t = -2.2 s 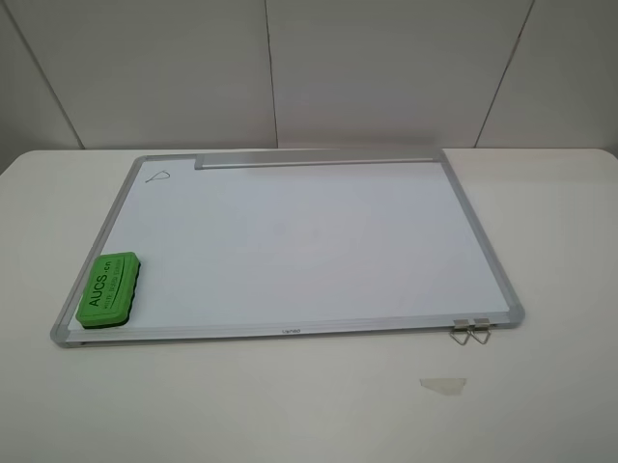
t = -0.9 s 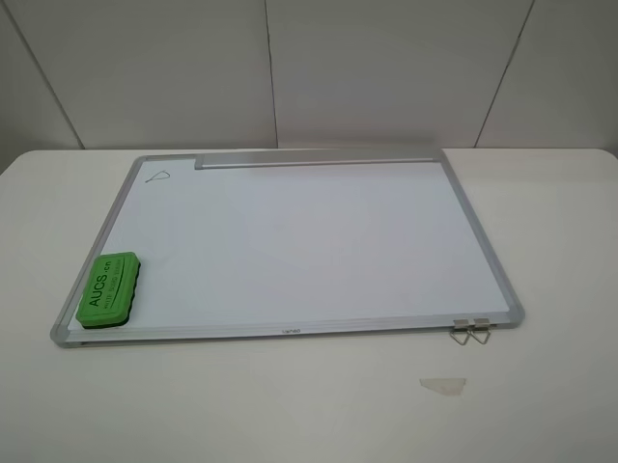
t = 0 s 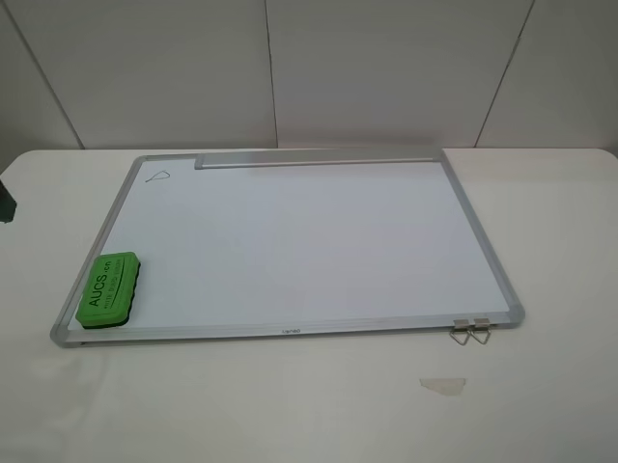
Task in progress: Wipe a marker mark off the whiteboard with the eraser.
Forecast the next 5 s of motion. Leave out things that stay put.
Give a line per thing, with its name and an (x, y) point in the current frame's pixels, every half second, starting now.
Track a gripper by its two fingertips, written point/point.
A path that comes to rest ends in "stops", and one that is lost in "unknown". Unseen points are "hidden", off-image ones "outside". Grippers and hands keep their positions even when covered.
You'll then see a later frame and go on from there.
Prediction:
green whiteboard eraser: (108, 290) (108, 290) (108, 290) (108, 290) (111, 290) (116, 290) (114, 269) (110, 214) (105, 160) (142, 157) (156, 175)
black robot gripper: (0, 238)/(11, 221) (3, 258)/(81, 242) (62, 283)/(129, 270) (82, 291)/(146, 282) (90, 292)/(149, 286) (93, 292)/(144, 287) (91, 270)/(142, 266) (87, 214)/(138, 213) (83, 158)/(134, 159) (124, 157)/(166, 157) (139, 175)/(178, 175)

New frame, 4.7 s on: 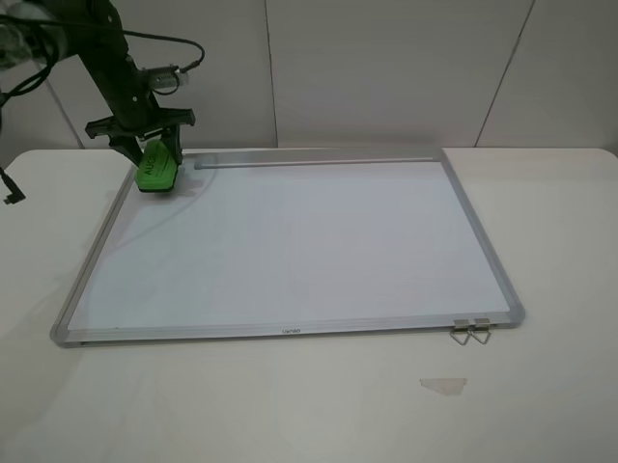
green whiteboard eraser: (157, 166) (156, 182) (158, 182) (161, 182) (163, 181) (166, 181) (169, 181) (169, 181) (154, 180) (127, 194) (96, 213)
black robot gripper: (141, 166)/(179, 165) (138, 181)/(177, 182) (141, 181)/(179, 182) (143, 181)/(182, 182) (146, 181)/(184, 182) (149, 181)/(188, 183) (153, 181)/(191, 184) (152, 180)/(190, 184) (137, 180)/(175, 182) (107, 195)/(152, 194) (72, 215)/(125, 212)

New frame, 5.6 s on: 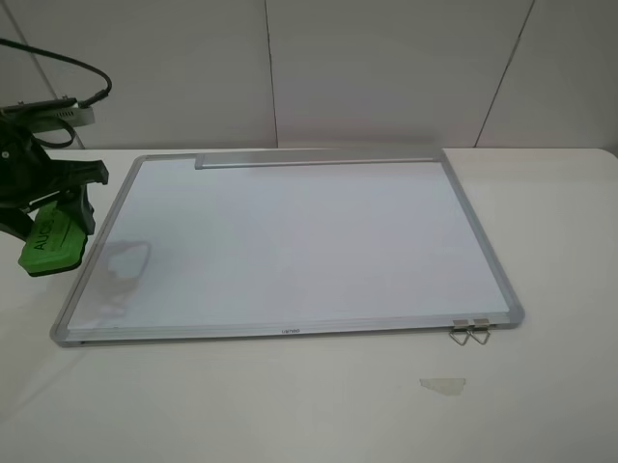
green whiteboard eraser: (56, 238) (68, 290) (85, 291) (93, 292) stops
black robot gripper: (28, 241)/(91, 233) (43, 293)/(100, 285) (61, 294)/(115, 288) (68, 296)/(122, 290) (67, 299)/(123, 292) (48, 279)/(96, 270) (9, 276)/(30, 266) outside outside outside outside

